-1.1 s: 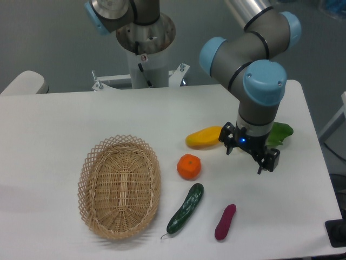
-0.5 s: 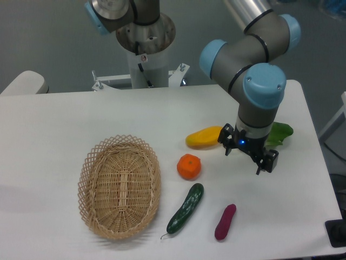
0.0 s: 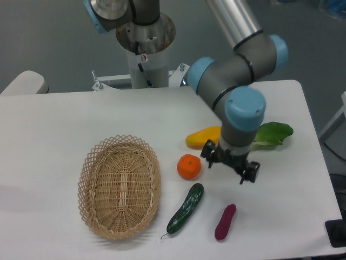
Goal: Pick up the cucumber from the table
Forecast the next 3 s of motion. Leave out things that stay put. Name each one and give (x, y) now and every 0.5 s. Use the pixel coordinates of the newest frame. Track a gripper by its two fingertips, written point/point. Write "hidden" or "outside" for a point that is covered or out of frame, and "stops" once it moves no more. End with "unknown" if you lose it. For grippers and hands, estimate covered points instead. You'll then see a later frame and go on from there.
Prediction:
dark green cucumber: (185, 209) (185, 209) (185, 209) (186, 209) (196, 212) (225, 186) (244, 168)
gripper: (240, 179)/(212, 165) (221, 196)/(193, 186) (208, 203)/(181, 192) (198, 203)/(189, 199) (202, 206)/(198, 204) (232, 180)/(227, 178) (265, 155)/(261, 152)

